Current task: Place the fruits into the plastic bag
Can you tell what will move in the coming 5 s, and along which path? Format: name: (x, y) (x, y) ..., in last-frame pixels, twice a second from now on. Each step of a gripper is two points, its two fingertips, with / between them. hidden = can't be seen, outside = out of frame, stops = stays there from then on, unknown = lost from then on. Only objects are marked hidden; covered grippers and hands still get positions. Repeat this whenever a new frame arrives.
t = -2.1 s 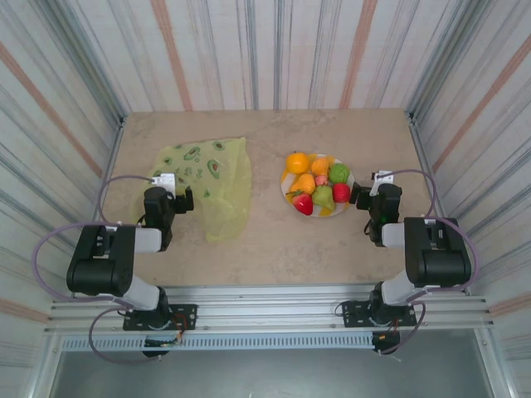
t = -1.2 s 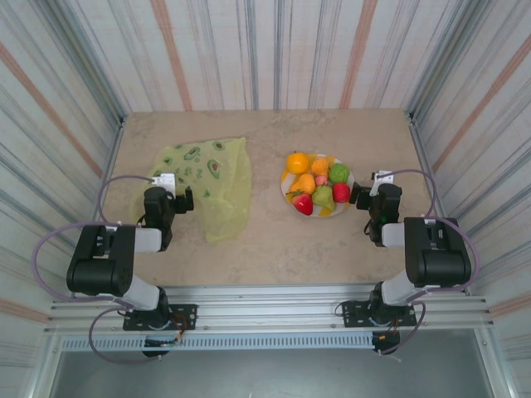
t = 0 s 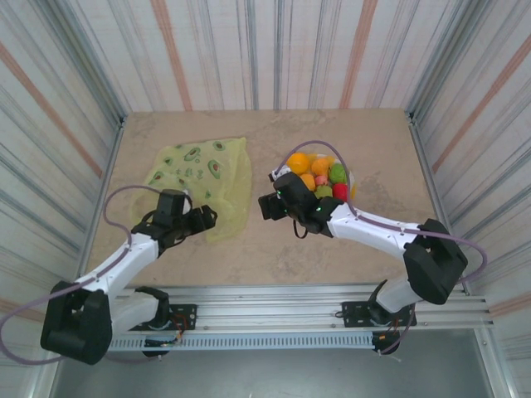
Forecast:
yellow-green plastic bag: (202, 184) (212, 177) (215, 171) (211, 167) (210, 167) (210, 167) (212, 169) (216, 171) (216, 172) (212, 172) (208, 172)
robot's left gripper: (195, 223)/(216, 215) (239, 207)/(254, 201) (193, 192)/(217, 186) (179, 203)/(205, 196) (176, 204)/(202, 196) (172, 205)/(198, 196) (170, 201)/(197, 193) (182, 176)/(209, 186) (205, 165)/(221, 186) (213, 164)/(216, 169) (206, 154)/(206, 154)
robot's right gripper: (261, 201)/(286, 192) (272, 195)/(298, 188) (254, 222)/(276, 207) (246, 219)/(259, 204) (245, 217)/(260, 196) (244, 213)/(256, 195) (251, 198)/(252, 197) (260, 175)/(260, 175) (263, 175)/(263, 174) (263, 171)/(263, 171) (260, 139)/(263, 138)

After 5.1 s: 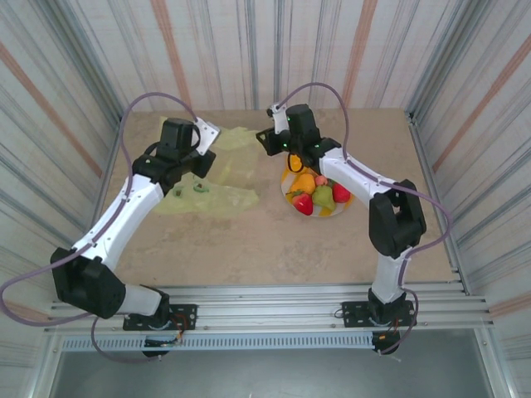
yellow-green plastic bag: (207, 172) (214, 192) (222, 189) (221, 190) (221, 190) (220, 191) (220, 192) (221, 191) (226, 188) (233, 187) (239, 186)
red strawberry: (303, 203) (303, 203) (303, 203) (303, 203) (303, 203) (303, 203) (302, 203) (294, 206) (273, 219) (254, 200) (236, 182)
robot's left gripper: (206, 152)/(206, 152) (206, 168)/(206, 168) (211, 166)/(212, 166) (211, 168)/(211, 168) (210, 168)/(210, 168) (211, 170)/(211, 170) (211, 170)/(211, 170) (211, 170)/(211, 170) (216, 168)/(216, 168) (223, 170)/(223, 170) (228, 167)/(228, 167)
robot's right gripper: (258, 136)/(263, 135) (264, 159)/(287, 149) (302, 193)/(328, 187) (290, 208)/(311, 199) (290, 204)/(308, 194) (292, 206)/(308, 196) (294, 206)/(308, 197) (286, 203)/(301, 197) (263, 224)/(276, 214) (237, 193)/(250, 183) (227, 186)/(241, 181)

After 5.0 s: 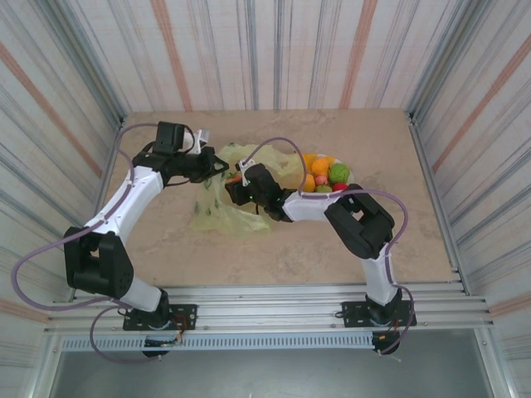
yellow-green plastic bag: (239, 186) (233, 188) (226, 190) (221, 190) stops
red strawberry: (236, 182) (225, 187) (215, 193) (206, 196) stops
green pear: (324, 197) hidden hidden hidden hidden (324, 197) (323, 197) (323, 197) (312, 196) (263, 203) (235, 190)
robot's left gripper: (228, 167)/(228, 167) (224, 167)/(224, 167) (218, 167)/(218, 167) (212, 168)/(212, 168) (208, 167)/(208, 167) (208, 167)/(208, 167) (208, 167)/(208, 167) (208, 167)/(209, 167) (209, 167)/(209, 167) stops
robot's right gripper: (227, 186)/(241, 181) (218, 188)/(237, 183) (233, 189)/(253, 177) (266, 207)/(284, 192) (307, 194)/(333, 185) (306, 197)/(331, 185) (308, 203)/(330, 191) (312, 204)/(329, 194) (309, 197)/(327, 189) (257, 216)/(270, 204) (224, 196)/(238, 184)

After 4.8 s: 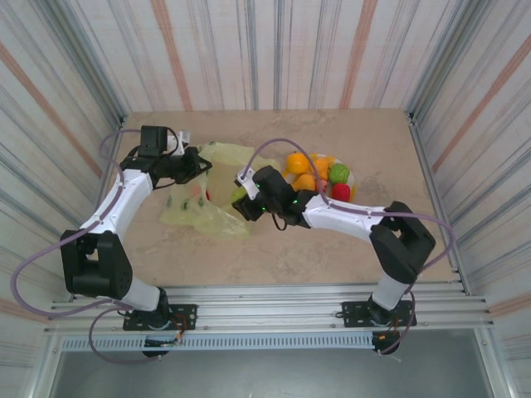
yellow-green plastic bag: (219, 189) (225, 187) (228, 186) (228, 185) (229, 185) (233, 186) (235, 185) (233, 186) stops
red strawberry: (202, 195) (207, 195) (208, 193) (204, 195) (201, 199) (205, 206) (211, 213) (210, 214) (209, 213) stops
green pear: (241, 197) (227, 179) (222, 176) (222, 187) (227, 191) (233, 190) stops
robot's right gripper: (235, 205)/(248, 193) (221, 182)/(236, 173) (214, 179)/(232, 174) (213, 184)/(235, 176) (230, 192)/(250, 175) (244, 182)/(267, 171) (243, 180)/(265, 172) (251, 188)/(272, 181) (270, 192)/(292, 184) (327, 185)/(356, 186) (332, 193)/(357, 195)

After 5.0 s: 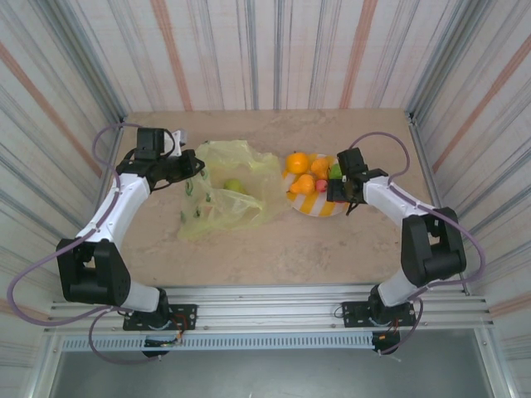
red apple: (341, 192) (334, 191) (326, 189) (301, 188) (249, 187) (220, 180) (219, 186) (218, 192) (217, 197) stops
robot's right gripper: (332, 193)/(357, 195) (331, 193)/(351, 194) (334, 193)/(349, 193) (281, 205)/(294, 198) (240, 200)/(251, 191) (210, 184)/(223, 177) (208, 192)/(227, 183) (226, 195)/(246, 184) (253, 195)/(272, 190) (280, 192)/(302, 187) (334, 173)/(361, 176)

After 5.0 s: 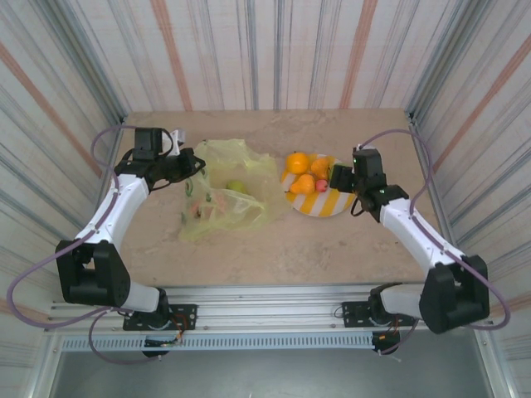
bumpy green custard apple: (339, 173) (338, 174) (338, 175) (325, 178) (310, 182) (294, 186) (261, 192) (229, 183) (218, 179) (215, 179) (213, 178)
robot's right gripper: (334, 172)/(362, 176) (328, 172)/(356, 175) (328, 172)/(350, 175) (332, 172)/(350, 174) (338, 168)/(356, 171) (294, 185)/(310, 183) (255, 201)/(269, 195) (220, 184)/(234, 179) (209, 182)/(225, 178) (210, 185)/(229, 180) (229, 189)/(248, 184)

